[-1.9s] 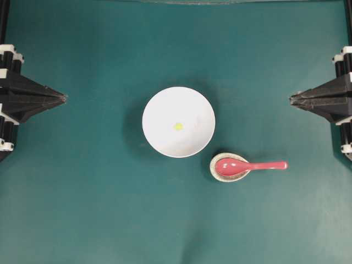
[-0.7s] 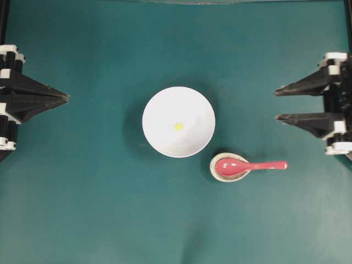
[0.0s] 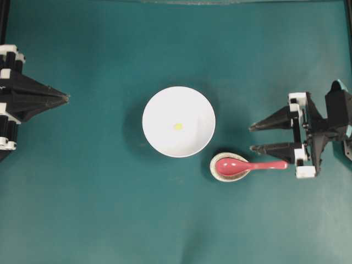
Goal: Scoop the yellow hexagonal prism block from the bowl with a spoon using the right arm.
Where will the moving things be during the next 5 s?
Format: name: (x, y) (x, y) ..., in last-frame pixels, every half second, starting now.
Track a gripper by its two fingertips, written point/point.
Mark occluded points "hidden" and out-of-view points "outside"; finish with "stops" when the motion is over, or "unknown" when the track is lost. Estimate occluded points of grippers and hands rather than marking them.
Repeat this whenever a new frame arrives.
red spoon: (249, 166) (249, 166) (249, 166) (249, 166) (249, 166) (249, 166) (249, 166) (248, 166) (246, 161) (231, 146) (216, 127)
robot's right gripper: (257, 155)/(254, 122) (256, 170)/(255, 139) (258, 177)/(257, 146) (257, 178)/(257, 148) (257, 181)/(256, 150) (257, 182)/(256, 152) (257, 182)/(256, 152) (257, 178)/(256, 156) (257, 175)/(256, 155) (240, 158)/(240, 137) (224, 134)/(225, 113)

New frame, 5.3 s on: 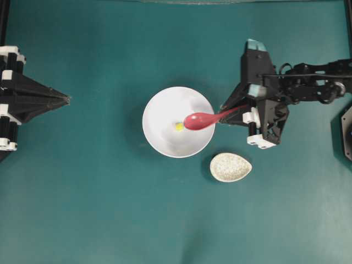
red spoon: (212, 118) (207, 122) (205, 124) (202, 125) (191, 124) (183, 119) (177, 114) (177, 114) (175, 111) (174, 109) (182, 90)
yellow hexagonal block: (179, 127) (179, 127) (179, 127) (176, 125) (170, 120) (164, 114) (158, 108) (157, 107) (155, 105) (155, 110) (160, 90)
robot's right gripper: (223, 126)/(223, 106) (218, 130)/(216, 111) (215, 130)/(214, 111) (211, 131)/(211, 113) (198, 129)/(198, 110) (189, 124)/(189, 105) (186, 120)/(186, 101) (186, 119)/(186, 100) (184, 117)/(184, 97) (183, 115)/(183, 95) (184, 111)/(184, 91)

